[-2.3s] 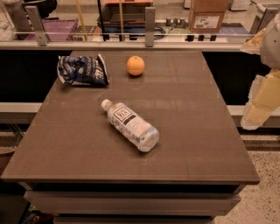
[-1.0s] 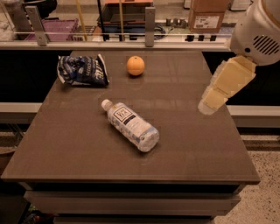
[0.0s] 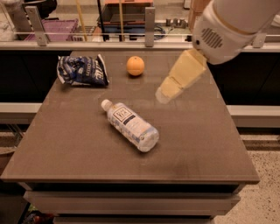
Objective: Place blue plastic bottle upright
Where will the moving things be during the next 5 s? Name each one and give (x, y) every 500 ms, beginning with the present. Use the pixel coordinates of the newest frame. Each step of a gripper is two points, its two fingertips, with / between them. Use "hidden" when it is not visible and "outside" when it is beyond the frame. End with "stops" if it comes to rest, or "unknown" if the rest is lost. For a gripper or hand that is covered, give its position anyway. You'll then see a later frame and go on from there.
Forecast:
robot gripper with yellow fingers: (161, 98)/(206, 52) (147, 99)/(202, 62) (136, 104)/(195, 69) (126, 110)/(187, 75) (117, 117)/(178, 79) (111, 125)/(169, 88) (104, 133)/(159, 95) (99, 140)/(152, 101) (104, 141)/(146, 109) (112, 139)/(140, 117) (116, 138)/(138, 119)

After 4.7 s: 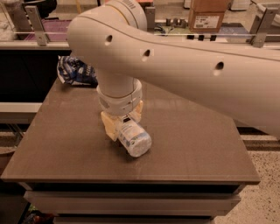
clear plastic bottle with blue and white label: (127, 128) (127, 128) (126, 129) (129, 124) (137, 115) (143, 103) (149, 92) (148, 89) (145, 83) (141, 76) (139, 69)
robot gripper with yellow fingers: (115, 138)/(138, 119) (116, 137)/(137, 119) (115, 138)/(137, 120) (119, 134)/(140, 116) (126, 126)/(148, 107) (131, 113)/(153, 96) (137, 100)/(157, 85) (135, 98)/(156, 84) (131, 94)/(153, 80) (127, 88)/(151, 75) (126, 81)/(149, 68)

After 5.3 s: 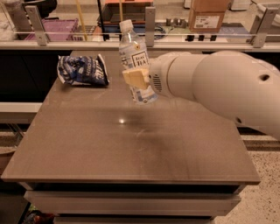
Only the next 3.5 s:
clear plastic bottle with blue and white label: (137, 64) (136, 63) (141, 62) (145, 78) (139, 90) (138, 92) stops
robot gripper with yellow fingers: (125, 76)/(148, 64) (124, 75)/(148, 63) (130, 73)/(154, 62) (134, 89)/(157, 76) (128, 102)/(152, 89) (127, 104)/(152, 90) stops

